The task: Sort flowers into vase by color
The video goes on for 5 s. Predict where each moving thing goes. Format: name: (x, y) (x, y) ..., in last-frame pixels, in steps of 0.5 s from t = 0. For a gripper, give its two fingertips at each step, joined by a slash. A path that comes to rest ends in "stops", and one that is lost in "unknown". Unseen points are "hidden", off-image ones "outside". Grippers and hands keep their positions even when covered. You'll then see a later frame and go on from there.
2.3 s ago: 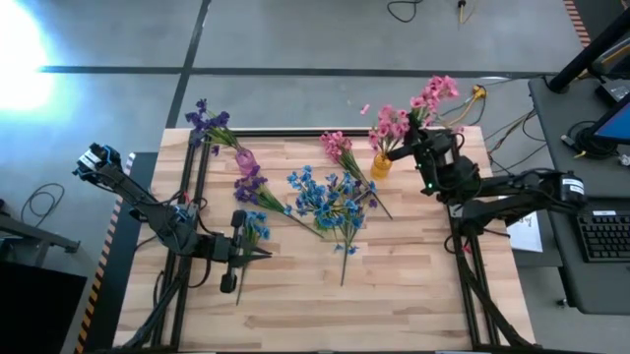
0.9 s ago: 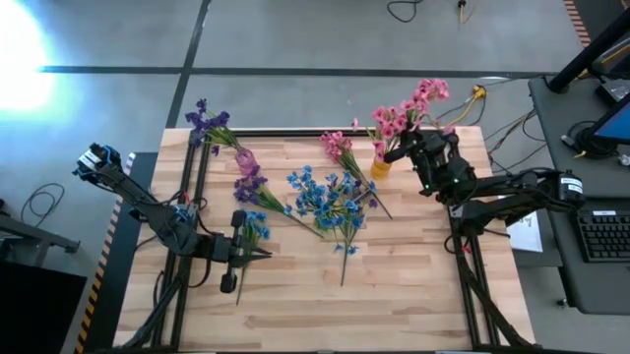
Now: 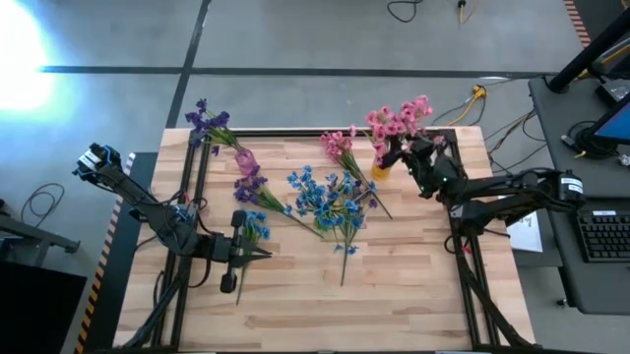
robot's left gripper: (271, 256)/(271, 256) (271, 256)/(271, 256) (271, 256)/(271, 256) (272, 252)/(272, 252) (270, 251)/(270, 251) (259, 257)/(259, 257) (250, 268)/(250, 268) (259, 271)/(259, 271) (260, 268)/(260, 268) (270, 268)/(270, 268) (269, 267)/(269, 267)
robot's right gripper: (388, 127)/(397, 123) (383, 142)/(397, 135) (385, 144)/(401, 136) (389, 147)/(405, 139) (388, 157)/(404, 148) (389, 168)/(405, 159) (382, 187)/(396, 179) (375, 217)/(387, 210) (366, 245)/(379, 241) (350, 249)/(363, 242) (341, 250)/(355, 241)

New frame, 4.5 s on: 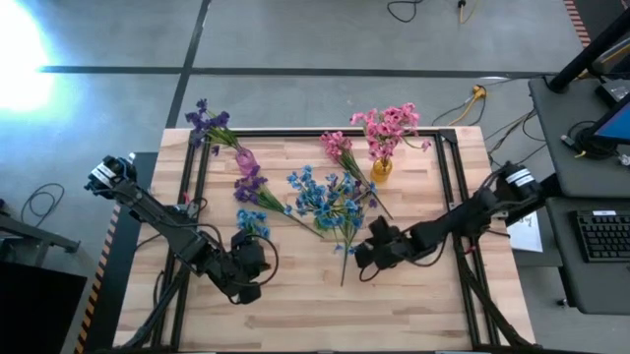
purple flower bunch: (351, 220) (351, 220) (353, 220) (361, 219) (370, 220) (371, 222) (370, 222) (372, 221) (378, 250) (362, 282) (333, 301)
robot's left gripper: (270, 268)/(270, 268) (270, 267)/(270, 267) (269, 266)/(269, 266) (268, 266)/(268, 266) (268, 266)/(268, 266) (269, 264)/(269, 264) (270, 262)/(270, 262) (270, 262)/(270, 262) (270, 276)/(270, 276) (273, 305)/(273, 305) (282, 308)/(281, 313)
robot's right gripper: (352, 248)/(364, 241) (341, 250)/(355, 241) (343, 247)/(356, 240) (368, 251)/(376, 245) (393, 258)/(398, 253) (373, 239)/(385, 227) (371, 235)/(381, 226) (377, 232)/(378, 232) (394, 260)/(394, 259) (386, 294)/(386, 293) (359, 307)/(359, 306)

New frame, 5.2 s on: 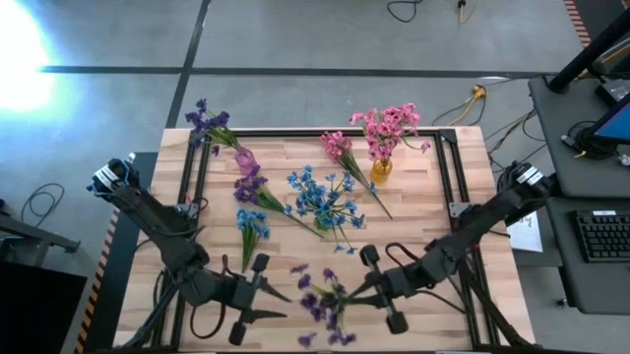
purple flower bunch: (327, 306) (297, 297) (290, 290) (284, 283) (272, 264) (253, 229) (234, 194) (226, 161) (244, 128) (247, 112) (246, 110)
robot's left gripper: (291, 303)/(288, 315) (308, 272)/(307, 294) (310, 284)/(305, 306) (312, 278)/(311, 289) (310, 280)/(310, 280) (293, 258)/(293, 258) (258, 199)/(258, 199) (248, 159)/(248, 159) (258, 136)/(258, 136) (251, 117)/(251, 117) (249, 118)/(249, 118)
robot's right gripper: (344, 300)/(344, 299) (317, 294)/(317, 294) (305, 291)/(305, 290) (303, 286)/(303, 285) (304, 287)/(303, 273) (313, 285)/(312, 264) (318, 283)/(317, 263) (318, 283)/(317, 263) (314, 275)/(314, 255) stops

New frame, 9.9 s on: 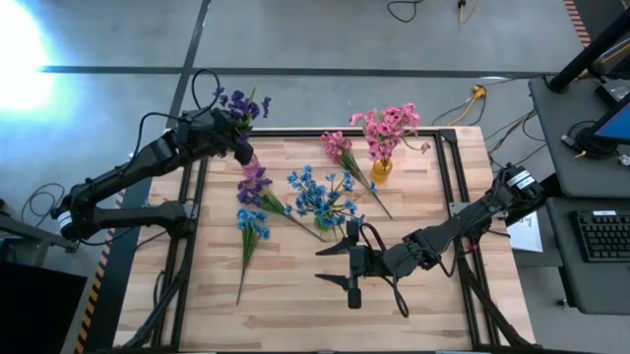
purple flower bunch: (243, 115) (244, 118) (245, 122) (246, 125) (247, 126) (248, 129) (248, 131) stops
robot's left gripper: (249, 126)/(249, 126) (252, 131)/(252, 131) (255, 136)/(255, 136) (253, 133)/(255, 135) (248, 130)/(256, 137) (242, 126)/(252, 135) (225, 115)/(236, 123) (229, 119)/(237, 130) (234, 195)/(237, 212) (239, 252)/(241, 270) (232, 265)/(240, 279)
robot's right gripper: (315, 273)/(315, 254) (315, 273)/(315, 254) (315, 273)/(315, 254) (315, 273)/(315, 254) (315, 273)/(315, 254) (315, 273)/(315, 254) (315, 273)/(315, 254) (318, 275)/(318, 256) (346, 269)/(349, 253) (364, 285)/(367, 271) (368, 285)/(372, 271)

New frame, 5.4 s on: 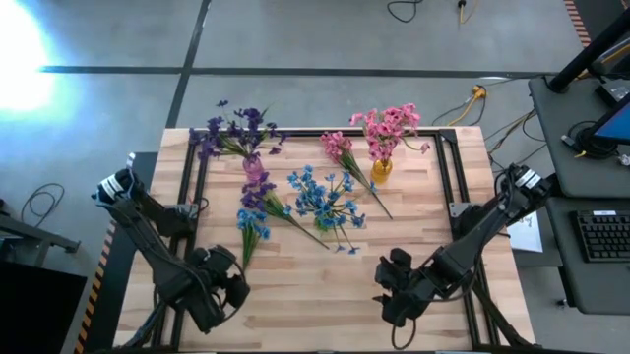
blue flower bunch: (250, 243) (250, 243) (250, 243) (250, 242) (254, 244) (270, 262) (297, 294) (319, 295) (333, 269) (339, 265) (345, 245)
robot's left gripper: (231, 266)/(242, 275) (235, 258)/(249, 267) (240, 256)/(254, 264) (245, 259)/(246, 260) (236, 258)/(236, 258) (246, 275)/(246, 275) (266, 293)/(266, 293) (300, 298)/(300, 298) (315, 279)/(315, 279) (320, 271)/(320, 271) (307, 252)/(309, 264)
robot's right gripper: (374, 298)/(376, 283) (368, 311)/(371, 295) (363, 316)/(365, 301) (362, 317)/(364, 301) (360, 314)/(362, 298) (346, 315)/(346, 297) (323, 299)/(324, 278) (322, 307)/(320, 286) (316, 291)/(316, 270) (310, 274)/(311, 260) (316, 251)/(317, 250)

